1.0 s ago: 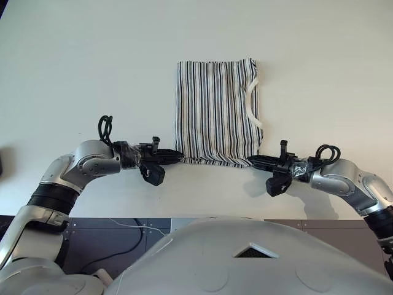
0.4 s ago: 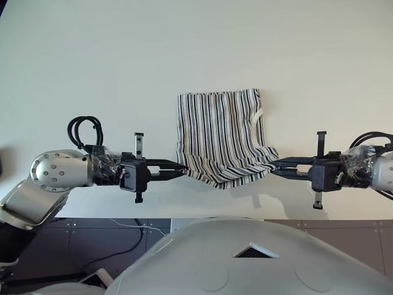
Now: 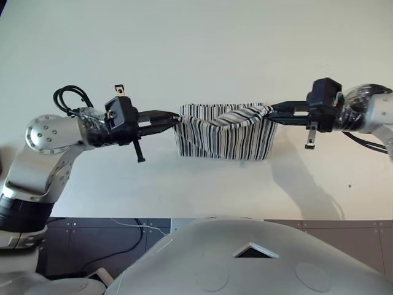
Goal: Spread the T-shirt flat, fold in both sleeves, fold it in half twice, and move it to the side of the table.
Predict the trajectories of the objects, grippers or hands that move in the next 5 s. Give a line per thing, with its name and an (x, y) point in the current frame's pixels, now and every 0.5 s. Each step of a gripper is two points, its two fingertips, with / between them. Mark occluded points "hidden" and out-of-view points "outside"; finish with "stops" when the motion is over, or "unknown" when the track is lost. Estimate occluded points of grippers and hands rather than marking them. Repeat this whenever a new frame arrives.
striped T-shirt: (225, 131) (226, 123) (223, 118) (217, 110) (224, 115) (240, 120) (265, 121) (341, 92) (385, 101) (382, 101) (382, 101)
left gripper: (180, 116)/(180, 120) (190, 100)/(190, 103) (188, 97)/(189, 101) (180, 86)/(182, 90) (173, 87)/(181, 95) (187, 90)/(195, 99) (209, 89)/(214, 99) (187, 43)/(197, 56) (171, 24)/(186, 33) (162, 48)/(178, 50) (165, 53)/(180, 54)
right gripper: (268, 107)/(266, 116) (260, 90)/(257, 98) (251, 80)/(247, 91) (240, 61)/(236, 72) (241, 76)/(237, 88) (242, 98)/(240, 109) (249, 119)/(248, 129) (339, 79)/(329, 83) (385, 52)/(374, 52) (291, 48)/(280, 50) (289, 60)/(279, 61)

